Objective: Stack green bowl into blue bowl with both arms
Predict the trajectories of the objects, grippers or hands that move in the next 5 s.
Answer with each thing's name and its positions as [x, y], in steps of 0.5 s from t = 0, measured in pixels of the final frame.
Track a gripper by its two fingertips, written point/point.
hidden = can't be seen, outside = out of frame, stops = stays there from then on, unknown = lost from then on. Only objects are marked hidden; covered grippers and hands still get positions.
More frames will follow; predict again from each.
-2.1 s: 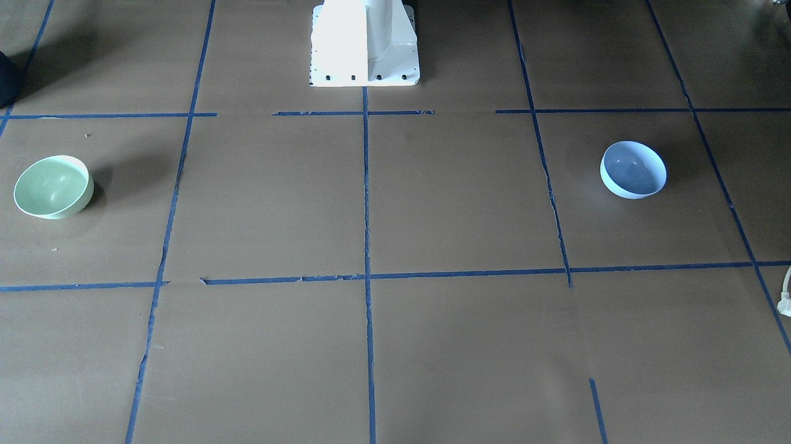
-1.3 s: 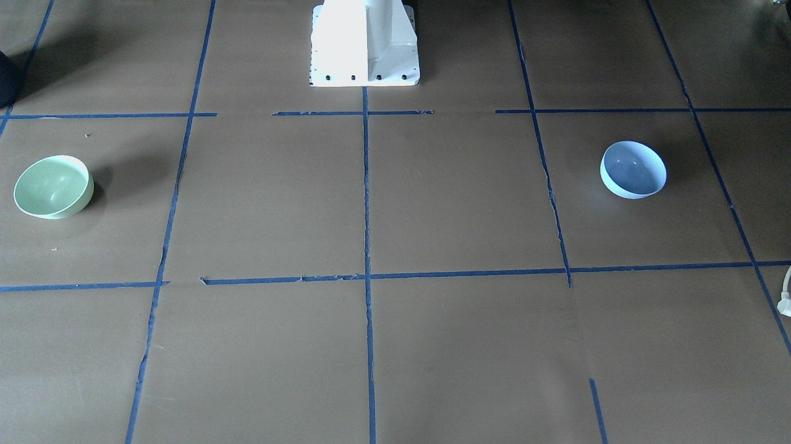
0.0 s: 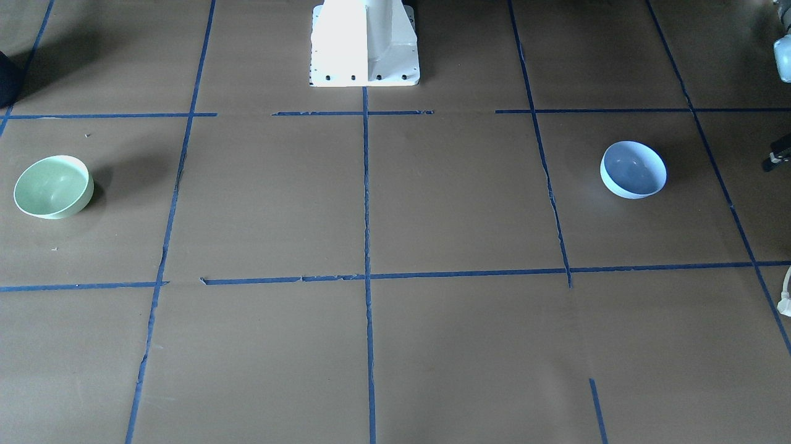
blue bowl: [633, 170] [633, 170] [633, 170] [619, 171] [578, 173] [485, 174] [392, 175] [366, 176] stops
robot's left gripper: outside/[763, 170] [713, 194]/[677, 190] [671, 183]/[638, 179] [660, 174]/[642, 171] [590, 183]/[589, 183] [439, 185]/[437, 185] [393, 178]/[391, 178] [392, 177]/[389, 177] [399, 168]/[369, 166] [401, 161]/[366, 156] [401, 158]/[365, 152]
robot's right gripper: outside outside outside outside outside outside outside outside outside outside [14, 179]/outside

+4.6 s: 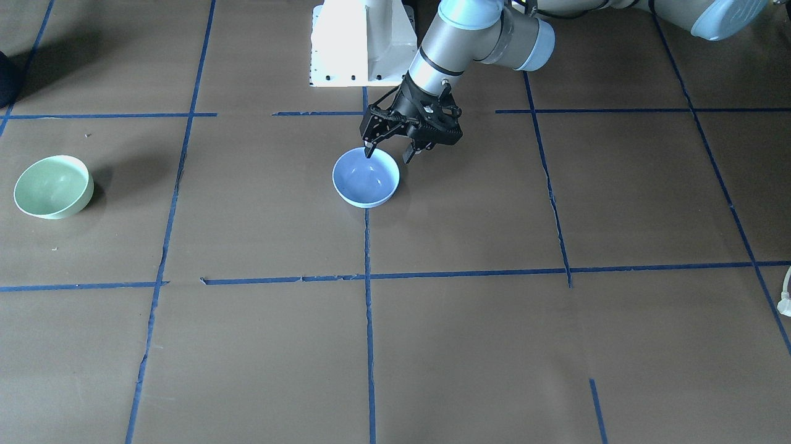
green bowl: [53, 187] [53, 187] [53, 187] [102, 188] [169, 190] [235, 190] [291, 181] [347, 172] [366, 170] [359, 174] [353, 176]
robot's left gripper: [401, 161]/[366, 155] [401, 158]/[365, 152] [402, 158]/[366, 152] [402, 157]/[366, 150] [413, 147]/[374, 137] [480, 130]/[442, 119] [502, 132]/[465, 121] [501, 132]/[464, 122] [499, 133]/[461, 123] [499, 136]/[461, 126] [513, 147]/[475, 138]
robot's right gripper: outside [21, 180]/outside [49, 184]/[11, 192] [53, 189]/[33, 193] [69, 195]/[67, 195] [234, 192]/[233, 192] [338, 170]/[336, 170] [348, 169]/[346, 169] [349, 169]/[347, 169] [341, 166]/[314, 165] [246, 179]/[212, 175]

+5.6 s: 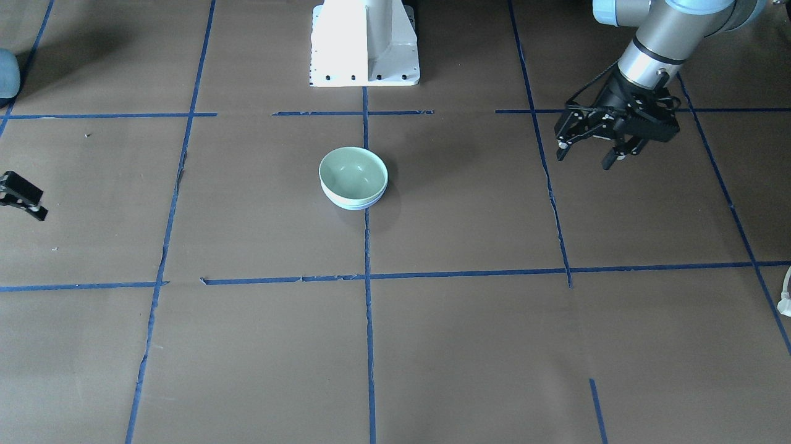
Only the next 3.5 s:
robot's left gripper: [598, 167]/[556, 158] [686, 170]/[639, 159] outside/[746, 153] outside/[780, 147] outside outside stops
robot's right gripper: [56, 213]/[11, 216] outside outside outside outside outside outside outside

